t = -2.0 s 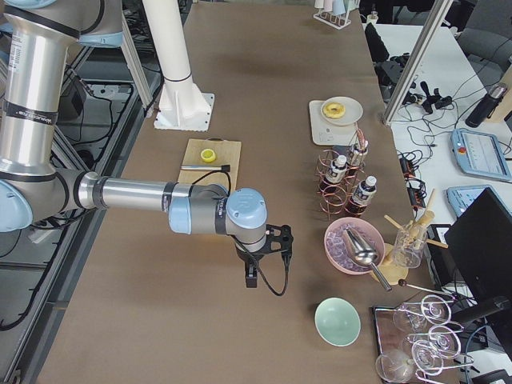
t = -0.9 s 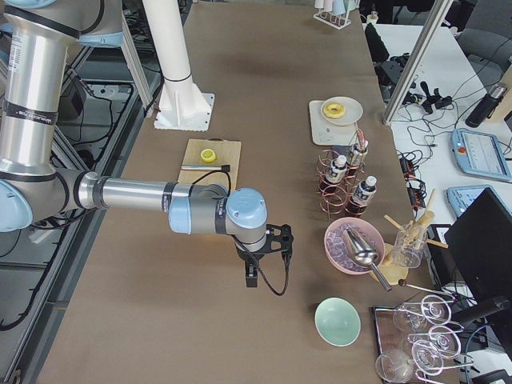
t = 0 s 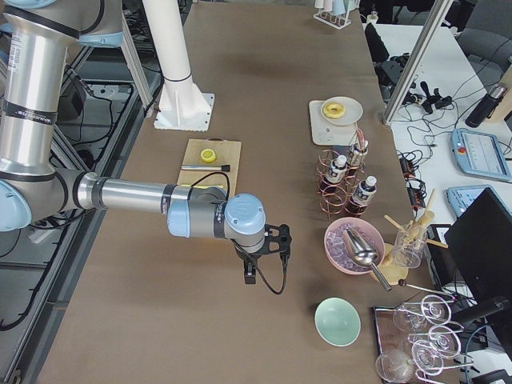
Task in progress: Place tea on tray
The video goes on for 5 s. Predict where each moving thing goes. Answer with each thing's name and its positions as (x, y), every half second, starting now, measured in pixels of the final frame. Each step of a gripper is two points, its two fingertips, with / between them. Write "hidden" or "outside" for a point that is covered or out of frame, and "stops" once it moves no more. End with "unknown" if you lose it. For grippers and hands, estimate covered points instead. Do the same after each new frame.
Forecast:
tea bottle with white cap: (333, 175) (333, 175) (333, 175) (333, 175) (333, 175) (333, 175) (333, 175) (333, 175) (334, 173) (336, 169) (340, 151)
robot's left gripper: outside outside outside outside/(297, 4) stops
robot's right gripper: (252, 247)/(252, 276) (267, 228)/(270, 257) (295, 193)/(301, 218) (320, 155)/(324, 176) (334, 151)/(338, 168) (338, 153)/(341, 169) (339, 156)/(341, 167) (339, 157)/(341, 167) (341, 155)/(342, 162) (345, 149)/(347, 156) (350, 131)/(351, 139)

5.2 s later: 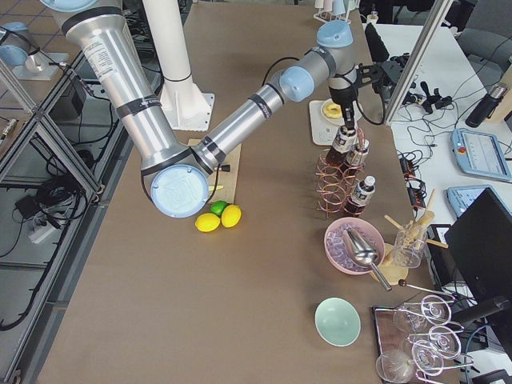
tea bottle with white cap: (341, 146) (323, 118) (307, 106) (293, 101) (278, 96) (275, 96) stops
robot's left gripper: (299, 2)/(295, 6) (299, 3)/(294, 8) (299, 4)/(294, 8) (299, 4)/(294, 8) (299, 4)/(294, 8) (299, 4)/(294, 8) (299, 4)/(294, 8) (299, 4)/(294, 8) (300, 8)/(296, 12) (299, 30)/(296, 34) (290, 46)/(289, 53)
robot's right gripper: (349, 121)/(350, 129) (336, 95)/(336, 102) (304, 80)/(303, 86) (282, 75)/(281, 80) (277, 76)/(277, 80) (277, 77)/(276, 81) (276, 77)/(275, 82) (277, 68)/(275, 80) (292, 74)/(290, 87) (305, 113)/(307, 128) (307, 154)/(312, 172)

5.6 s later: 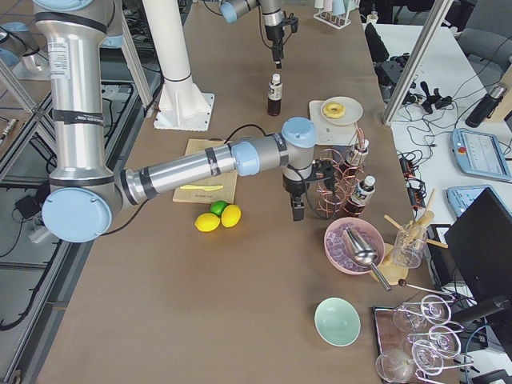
tea bottle with white cap: (274, 96) (274, 96) (274, 96) (274, 96) (274, 96) (276, 96) (282, 95) (288, 94) (303, 98) (327, 108) (333, 115)
robot's left gripper: (281, 63)/(278, 72) (283, 66)/(281, 76) (281, 71)/(278, 82) (278, 75)/(275, 86) (278, 76)/(276, 85) (278, 77)/(276, 85) (278, 78)/(277, 82) (284, 74)/(283, 78) (306, 79)/(306, 84) (337, 90)/(338, 95) (346, 96)/(346, 101)
robot's right gripper: (289, 204)/(292, 227) (279, 227)/(282, 252) (280, 228)/(283, 253) (280, 227)/(284, 253) (281, 227)/(285, 252) (281, 227)/(285, 252) (281, 226)/(285, 252) (280, 230)/(283, 256) (272, 236)/(273, 263) (269, 238)/(270, 265) (269, 240)/(269, 267)

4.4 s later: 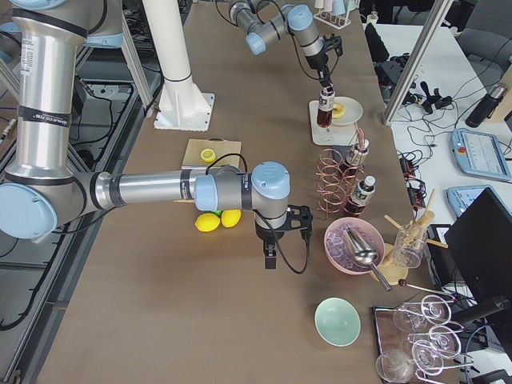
tea bottle with white cap: (326, 106) (331, 113) (336, 120) stops
robot's left gripper: (330, 88)/(330, 93) (346, 94)/(347, 99) (342, 100)/(343, 105) (340, 102)/(340, 107) (339, 102)/(340, 107) (341, 94)/(341, 108) (342, 79)/(343, 91) (318, 53)/(317, 63) (307, 18)/(302, 28) outside outside

